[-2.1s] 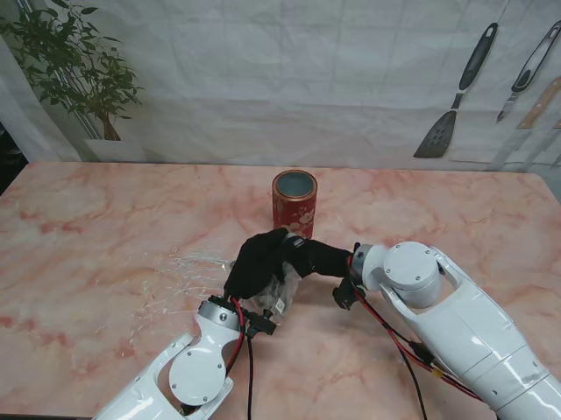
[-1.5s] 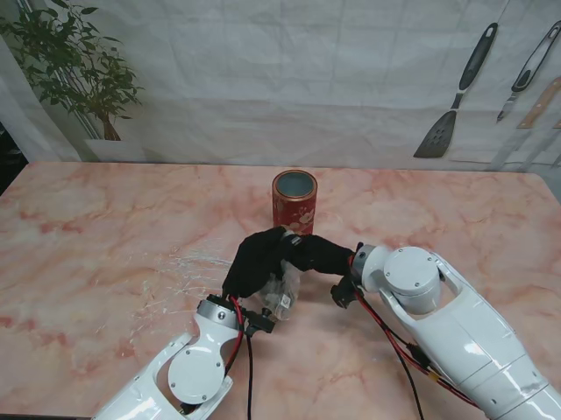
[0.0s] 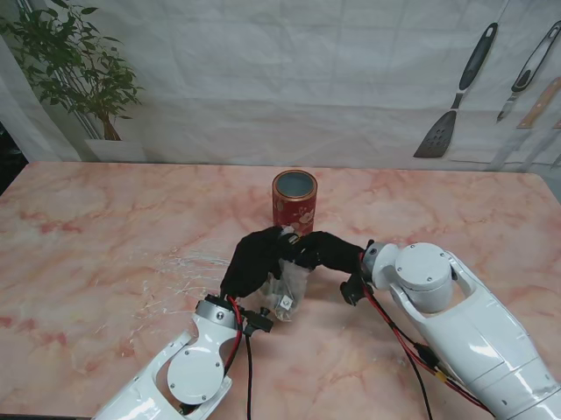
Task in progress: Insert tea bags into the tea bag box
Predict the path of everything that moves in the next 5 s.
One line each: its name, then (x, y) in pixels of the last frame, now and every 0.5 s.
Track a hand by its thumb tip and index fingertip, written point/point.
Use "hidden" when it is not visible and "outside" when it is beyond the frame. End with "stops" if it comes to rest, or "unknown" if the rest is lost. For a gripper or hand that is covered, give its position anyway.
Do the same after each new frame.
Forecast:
clear plastic bag of tea bags: (286, 279) (294, 271) (289, 278) (286, 282) (289, 275) (293, 264) (291, 262) (288, 264) (284, 265) (289, 267) (289, 267)
pyramid tea bag: (290, 272) (297, 264) (293, 271) (291, 274) (293, 262) (297, 242) (303, 230) (303, 227) (295, 241) stops
pyramid tea bag: (287, 290) (295, 280) (290, 289) (288, 293) (291, 285) (295, 273) (294, 271) (291, 273) (287, 276) (293, 276) (292, 276)
left robot hand: (295, 239)/(288, 230) (292, 239)/(285, 230) (296, 242)/(288, 233) (299, 242)/(291, 233) (292, 237)/(284, 229) (282, 229)/(274, 222) (279, 226)/(271, 220) (278, 225)/(271, 220) (282, 225)/(274, 220) (286, 227)/(278, 221) (286, 228)/(279, 221)
right robot hand: (292, 261)/(285, 254) (297, 252)/(293, 246) (292, 260)/(287, 253) (290, 265)/(284, 258) (295, 258)/(290, 250) (302, 245)/(298, 235) (308, 231)/(303, 222) (306, 227)/(302, 218) (300, 238)/(295, 230) (300, 231)/(295, 223) (299, 237)/(292, 226)

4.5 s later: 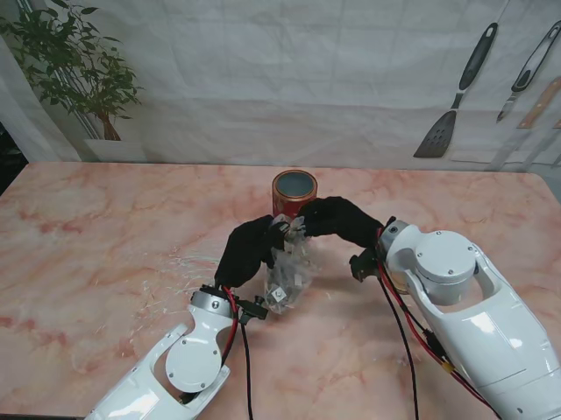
pyramid tea bag: (296, 234) (295, 237) (294, 241) (293, 244) (292, 246) (295, 241) (299, 225) (303, 207) (311, 184) (318, 168) (319, 160)
right robot hand: (300, 231)/(295, 223) (299, 238)/(292, 226) (297, 244)/(288, 228) (295, 249)/(286, 231) (291, 248)/(284, 237) (294, 236)/(291, 228) (299, 218)/(297, 209) (303, 199)/(302, 190) (312, 175)/(312, 168) (320, 158)/(320, 153) (320, 151)/(321, 146)

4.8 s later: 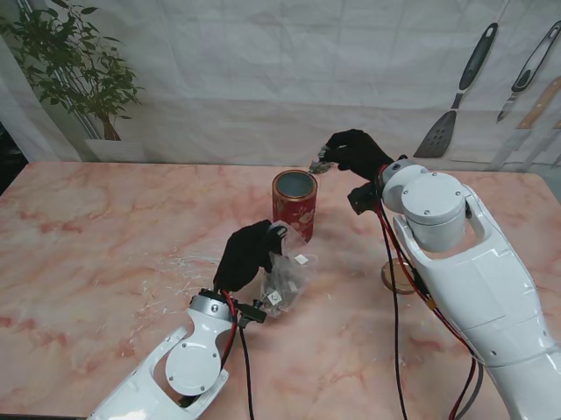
pyramid tea bag: (320, 165) (316, 152) (309, 149) (302, 145) (303, 159) (304, 171) (302, 176) hidden hidden hidden hidden
right robot hand: (322, 156)/(323, 150) (318, 144)/(319, 138) (311, 141)/(312, 136) (305, 138)/(305, 133) (305, 154)/(302, 148) (307, 166)/(300, 159) (308, 170)/(295, 162) (304, 170)/(293, 157) (309, 174)/(300, 165) (301, 212)/(297, 204) (297, 242)/(297, 234)

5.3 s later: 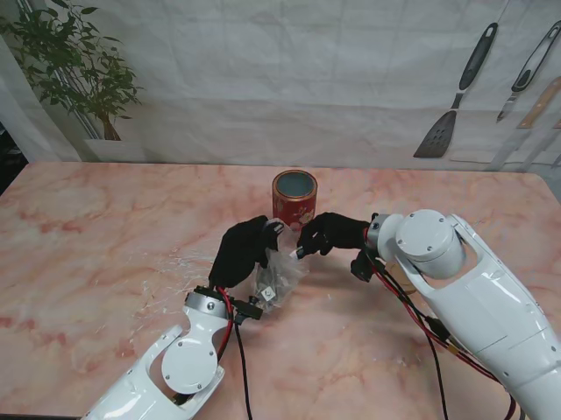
right robot hand: (296, 255)/(299, 247) (298, 263)/(296, 256) (298, 269)/(294, 262) (302, 272)/(296, 264) (303, 270)/(297, 263) (303, 265)/(298, 258) (305, 260)/(301, 251) (307, 249)/(303, 238) (306, 249)/(301, 237) (304, 256)/(300, 248) (303, 259)/(298, 252)

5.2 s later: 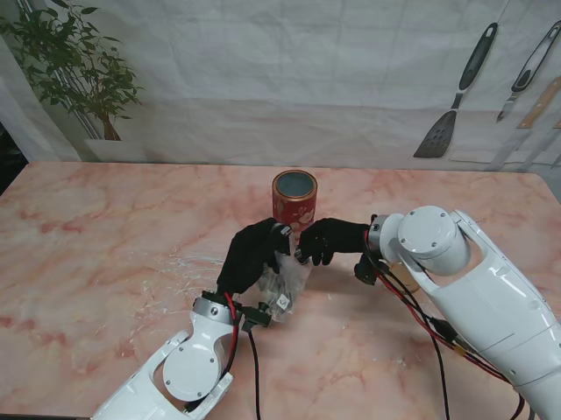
clear plastic bag of tea bags: (284, 277) (287, 281) (285, 282) (285, 279) (288, 275) (292, 270) (294, 269) (287, 270) (285, 270) stops
pyramid tea bag: (288, 283) (292, 283) (293, 282) (294, 275) (299, 260) (304, 236) (309, 210) (316, 191) (312, 178) (305, 164) (297, 151)
left robot hand: (288, 230)/(280, 225) (295, 234)/(287, 228) (296, 233)/(288, 228) (294, 231)/(287, 226) (292, 230)/(285, 224) (289, 229)/(282, 223) (288, 228)/(281, 222) (285, 228)/(278, 223) (282, 230)/(274, 225) (279, 229)/(271, 224) (276, 228)/(268, 223)
right robot hand: (302, 260)/(297, 254) (301, 263)/(295, 256) (300, 270)/(294, 262) (300, 268)/(294, 260) (303, 255)/(297, 246) (310, 233)/(304, 224) (317, 207)/(313, 199) (323, 187)/(320, 179) (319, 175)/(316, 169) (311, 161)/(308, 155) (304, 147)/(300, 141)

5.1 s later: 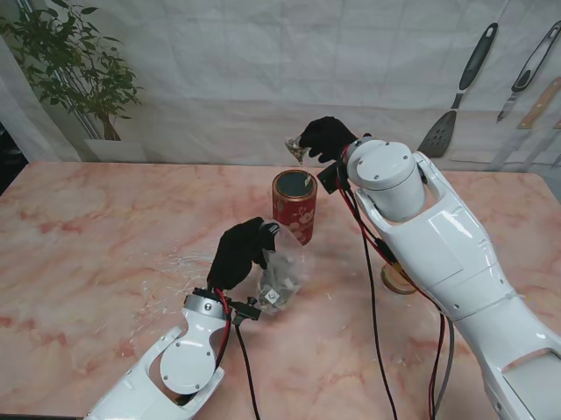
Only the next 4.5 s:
clear plastic bag of tea bags: (280, 269) (281, 269) (278, 269) (278, 269) (276, 269) (275, 269) (274, 269) (269, 269) (254, 267) (243, 265)
pyramid tea bag: (296, 149) (292, 157) (295, 166) hidden hidden hidden hidden hidden hidden hidden
left robot hand: (275, 228)/(267, 223) (272, 228)/(264, 223) (269, 228)/(261, 223) (269, 228)/(261, 223) (268, 228)/(260, 223) (268, 228)/(260, 223) (269, 228)/(261, 223) (265, 226)/(257, 222) (253, 223)/(244, 219) (242, 220)/(232, 217)
right robot hand: (302, 145)/(299, 139) (298, 153)/(295, 148) (299, 165)/(292, 158) (300, 167)/(288, 159) (303, 160)/(290, 152) (317, 161)/(305, 154) (333, 180)/(325, 175) (347, 208)/(342, 203) (355, 232)/(350, 227) (359, 241)/(355, 235)

